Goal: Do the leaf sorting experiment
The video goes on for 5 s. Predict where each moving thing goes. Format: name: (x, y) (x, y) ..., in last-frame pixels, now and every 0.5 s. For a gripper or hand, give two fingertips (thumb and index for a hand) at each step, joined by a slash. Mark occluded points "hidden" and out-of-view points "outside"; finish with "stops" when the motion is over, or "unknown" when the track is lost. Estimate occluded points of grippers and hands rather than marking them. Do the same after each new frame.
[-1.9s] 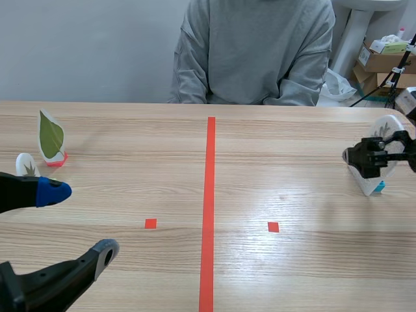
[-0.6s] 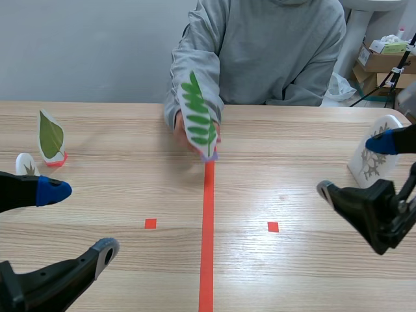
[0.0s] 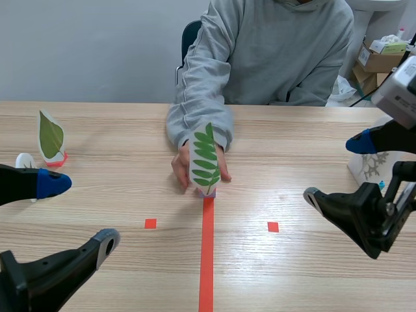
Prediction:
robot's right gripper: (310, 191)/(350, 147) (308, 190)/(349, 146) (308, 190)/(349, 146) (309, 191)/(350, 146) (311, 195)/(351, 150) (321, 208)/(361, 163) (315, 178)/(345, 144) (229, 173)/(250, 140) (190, 177)/(211, 145) (197, 165)/(205, 154) (202, 161)/(204, 159)

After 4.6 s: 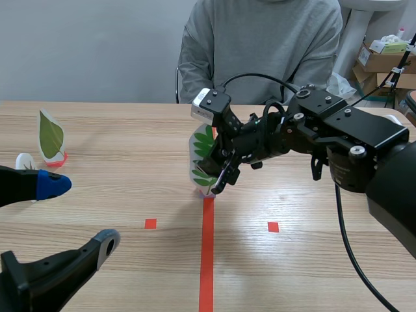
green fern leaf card on purple block: (205, 161) (207, 154) (209, 148) (295, 135) (403, 159) (402, 191) (398, 192) (397, 192) (396, 192) (396, 196) (396, 198)
robot's right gripper: (198, 164)/(204, 155) (203, 161)/(203, 160) (209, 141)/(209, 141) (298, 149)/(298, 148) (410, 153)/(410, 153) (411, 183)/(412, 183) (403, 184)/outside (389, 187)/outside (383, 200)/outside (337, 194)/(382, 155) (292, 218)/(331, 175)

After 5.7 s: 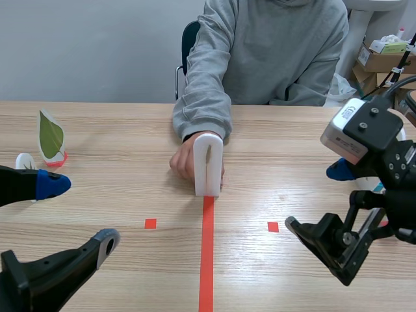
person's hand: (222, 183)/(198, 184) (226, 122)/(194, 133) outside outside outside outside outside outside outside outside outside
robot's left gripper: (62, 194)/(103, 235) (62, 194)/(103, 235) (62, 194)/(103, 235) (62, 194)/(103, 235) (62, 194)/(103, 235) (62, 194)/(103, 235) (77, 171)/(110, 205) (141, 169)/(161, 199) (188, 166)/(210, 193) (199, 162)/(223, 189) (209, 168)/(218, 178)

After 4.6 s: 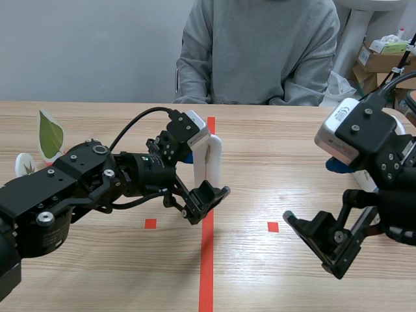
white needle leaf card on blue block: (207, 166) (214, 171) (220, 174) (187, 163) (136, 159) (59, 164) (43, 162) (27, 160) (23, 159) (37, 160) (43, 161)
white maple leaf card on pale green block: (32, 178) (32, 178) (32, 178) (32, 178) (32, 178) hidden hidden hidden (5, 184) stops
robot's left gripper: (198, 162)/(222, 189) (214, 167)/(222, 175) (224, 169)/(225, 170) (217, 168)/(218, 169) (125, 159)/(126, 159) (61, 157)/(62, 157) (66, 150)/(67, 150) (17, 150)/(18, 150) (12, 151)/(35, 152) outside/(48, 153) outside/(44, 135)

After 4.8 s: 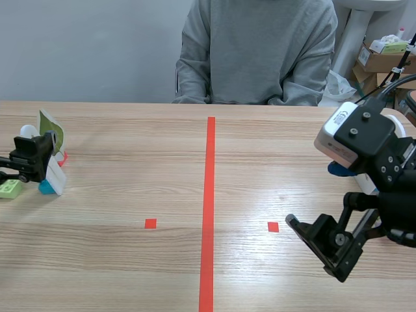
dark green oval leaf card on lime block: hidden hidden (197, 70) (206, 149) (208, 168) stops
person's hand: outside outside (206, 83)/(206, 91) (216, 166)/(199, 172) (224, 137)/(188, 146) outside outside outside outside outside outside
robot's left gripper: outside/(48, 135) outside/(38, 233) (2, 241)/(49, 282) (4, 230)/(52, 270) (5, 227)/(52, 267) (7, 225)/(54, 264) (7, 225)/(54, 264) (7, 225)/(54, 264) (7, 225)/(54, 264) (14, 211)/(60, 249) (96, 197)/(129, 230)
robot's right gripper: (291, 217)/(331, 171) (292, 218)/(332, 172) (292, 213)/(333, 168) (287, 210)/(329, 167) (284, 211)/(327, 168) (284, 211)/(327, 168) (284, 211)/(327, 169) (285, 212)/(327, 169) (285, 211)/(327, 169) (285, 212)/(327, 169) (321, 230)/(360, 183)

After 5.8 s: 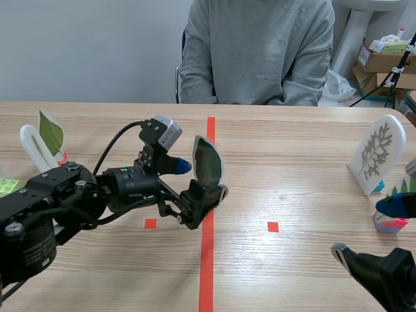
dark green oval leaf card on lime block: (208, 168) (209, 171) (214, 180) (195, 182) (86, 191) (50, 191) (32, 189) (15, 187) stops
robot's left gripper: (187, 170)/(218, 190) (200, 169)/(233, 188) (218, 176)/(218, 176) (219, 180)/(219, 180) (93, 185)/(93, 185) (18, 175)/(18, 175) (11, 179)/(11, 179) outside/(29, 170) outside outside/(15, 238) outside/(33, 250)
robot's right gripper: (338, 248)/(380, 208) (339, 248)/(380, 208) (339, 248)/(380, 208) (340, 249)/(381, 209) (340, 249)/(381, 208) (340, 248)/(381, 207) (340, 248)/(381, 207) (340, 248)/(381, 207) (341, 250)/(382, 209) (368, 228)/outside (357, 207)/(406, 159)

